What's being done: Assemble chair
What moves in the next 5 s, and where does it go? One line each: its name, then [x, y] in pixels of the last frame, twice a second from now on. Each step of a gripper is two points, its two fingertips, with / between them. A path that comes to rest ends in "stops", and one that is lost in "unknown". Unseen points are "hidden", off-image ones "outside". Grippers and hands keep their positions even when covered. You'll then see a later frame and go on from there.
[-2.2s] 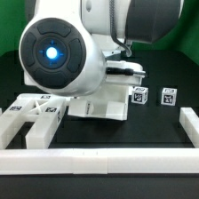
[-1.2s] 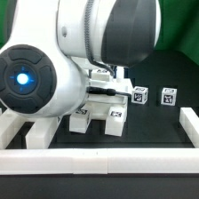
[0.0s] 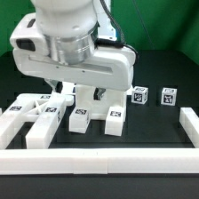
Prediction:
gripper: [61, 91]/[94, 97] [50, 94]/[84, 97] [42, 93]/[77, 96] [25, 103]/[62, 106] [16, 110]/[54, 114] [10, 112]/[49, 114] [12, 111]/[52, 112] [14, 112]/[54, 112] [21, 121]/[60, 121] [24, 131]/[60, 132] [23, 132]/[59, 134]

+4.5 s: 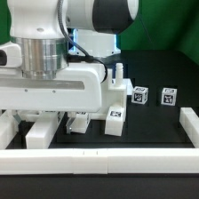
white chair seat with two legs: [99, 102] [99, 102] [99, 102] [99, 102] [99, 102] [99, 102] [103, 102] [108, 103] stops
white chair backrest with cross brace: [34, 118] [32, 118] [30, 116] [28, 104] [23, 79] [24, 72] [44, 62] [73, 54] [84, 54] [91, 54] [99, 54]
gripper: [24, 131]/[60, 132] [23, 132]/[59, 134] [35, 133]/[51, 134] [32, 123]/[49, 124] [27, 88]/[44, 87] [27, 85]/[44, 85] [56, 72]/[72, 72] [74, 63]/[91, 62] [86, 64]/[103, 64] [96, 66]/[112, 66] [111, 63]/[128, 64]

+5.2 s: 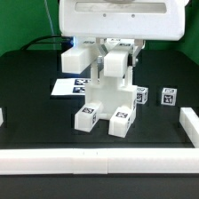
white chair backrest with cross brace: [103, 53] [112, 51] [111, 54] [113, 55] [113, 55] [114, 53] [114, 51] [114, 53] [114, 54] [113, 55] [111, 56]
gripper: [111, 63]/[128, 64] [118, 61]/[134, 63] [117, 63]/[133, 65] [119, 65]/[135, 66] [120, 65]/[136, 66] [118, 64]/[134, 65] [122, 60]/[138, 61] [121, 62]/[136, 63] [121, 63]/[137, 64] [122, 63]/[138, 64] [121, 65]/[137, 66]

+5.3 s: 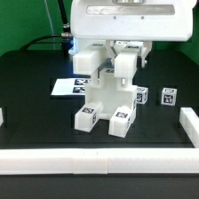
white chair backrest with cross brace: [110, 56] [111, 56] [112, 55] [114, 52] [115, 50] [118, 52] [122, 54] [117, 54] [113, 55] [113, 58] [111, 62]
gripper: [120, 66]/[137, 66] [121, 65]/[137, 66] [121, 65]/[137, 66] [123, 60]/[140, 60] [123, 58]/[140, 59] [128, 61]/[143, 61] [129, 61]/[145, 61] [123, 61]/[138, 61] [121, 61]/[136, 61] [122, 66]/[137, 66] [120, 72]/[135, 72]

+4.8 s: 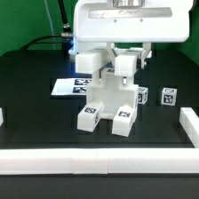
white chair backrest with cross brace: [113, 60] [110, 65] [110, 65] [110, 77] stops
gripper: [121, 68]/[137, 68] [119, 75]/[135, 75] [121, 75]/[137, 76] [115, 75]/[143, 76] [111, 75]/[147, 76] [113, 70]/[149, 71] [137, 53]/[173, 52] [140, 52]/[175, 50] [152, 50]/[185, 46] [158, 50]/[190, 46] [158, 51]/[189, 48]

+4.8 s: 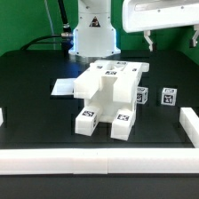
white chair seat with two legs: [108, 105] [108, 105] [106, 107] [104, 109] [104, 109] [105, 106] [107, 99] [110, 94] [110, 94] [108, 101] [103, 109]
white chair backrest with cross brace: [110, 77] [110, 77] [108, 78] [107, 80] [107, 80] [108, 79] [109, 78] [110, 75] [110, 75] [106, 77] [100, 81]
white cube nut with markers: [140, 95] [140, 95] [140, 95] [140, 95] [140, 95] [140, 95] [139, 97] [138, 99] stops
gripper: [158, 51]/[189, 48] [154, 54]/[184, 51] [141, 62]/[169, 61] [128, 63]/[157, 61] [119, 61]/[150, 60] [119, 65]/[148, 64] [119, 65]/[149, 64] [114, 63]/[144, 62] [102, 60]/[136, 58] [85, 70]/[119, 69] [74, 78]/[111, 78]

